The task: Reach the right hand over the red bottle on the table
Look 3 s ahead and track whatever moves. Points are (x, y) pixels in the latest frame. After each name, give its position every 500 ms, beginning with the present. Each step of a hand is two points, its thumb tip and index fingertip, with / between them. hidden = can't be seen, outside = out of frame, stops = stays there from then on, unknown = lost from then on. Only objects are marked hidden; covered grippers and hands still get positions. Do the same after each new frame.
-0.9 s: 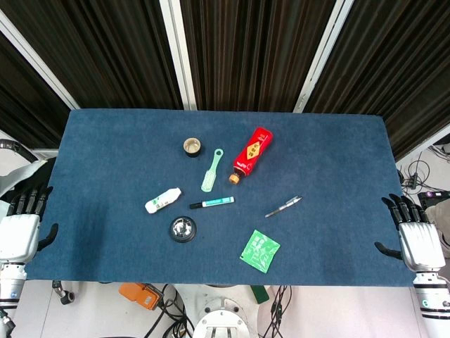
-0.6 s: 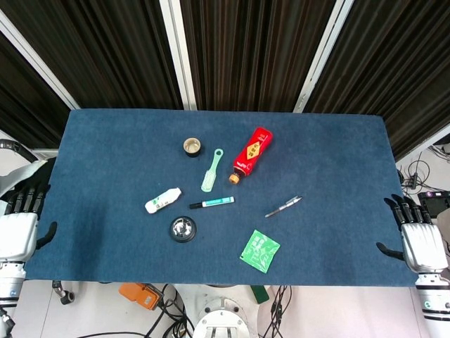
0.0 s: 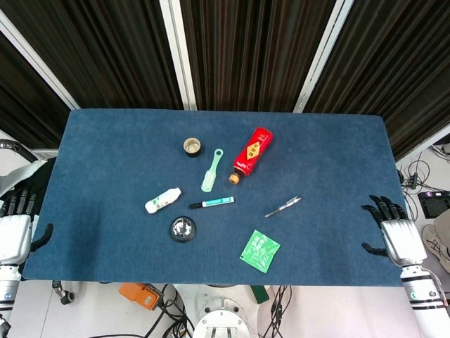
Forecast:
slim silver pen: (284, 206) (284, 206) (284, 206) (284, 206) (284, 206) (281, 202) (262, 177)
right robot hand: (363, 244)/(362, 206) (308, 218)/(299, 192) (287, 209)/(280, 192) (286, 209)/(281, 194) (285, 208)/(281, 197) (283, 204)/(280, 194) (265, 178)/(261, 170)

